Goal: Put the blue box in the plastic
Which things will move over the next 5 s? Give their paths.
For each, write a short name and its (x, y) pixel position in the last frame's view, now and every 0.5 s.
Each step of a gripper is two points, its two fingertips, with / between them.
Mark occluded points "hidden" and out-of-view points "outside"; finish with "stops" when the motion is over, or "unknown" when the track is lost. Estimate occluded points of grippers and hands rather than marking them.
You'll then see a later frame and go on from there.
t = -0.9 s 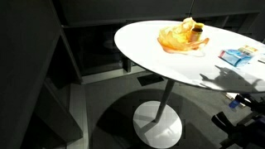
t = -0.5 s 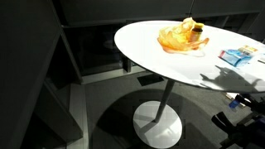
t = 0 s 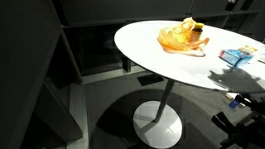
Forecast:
blue box: (235, 58) (235, 58) (235, 58) (235, 58) (235, 57) (235, 56) (232, 45) (226, 24) (224, 26) (218, 27) (209, 31)
black robot gripper: (229, 10)/(243, 10) (236, 25)/(254, 24) (238, 40)/(257, 37) (237, 52)/(256, 48) (233, 56)/(251, 53) (233, 58)/(247, 54) (230, 47)/(243, 43) (224, 27)/(236, 23) (222, 28)/(234, 25) (216, 30)/(228, 26) (207, 33)/(218, 29)

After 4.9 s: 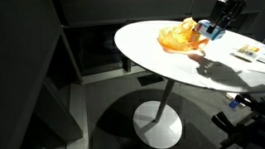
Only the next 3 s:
blue box: (210, 30) (200, 35) (192, 37) (189, 36) (189, 42) stops
black robot gripper: (209, 33)/(219, 29) (198, 37)/(209, 33) (190, 38)/(201, 35) (188, 35)/(199, 32) (192, 31)/(206, 30) (209, 16)/(225, 15) (224, 4)/(241, 2)

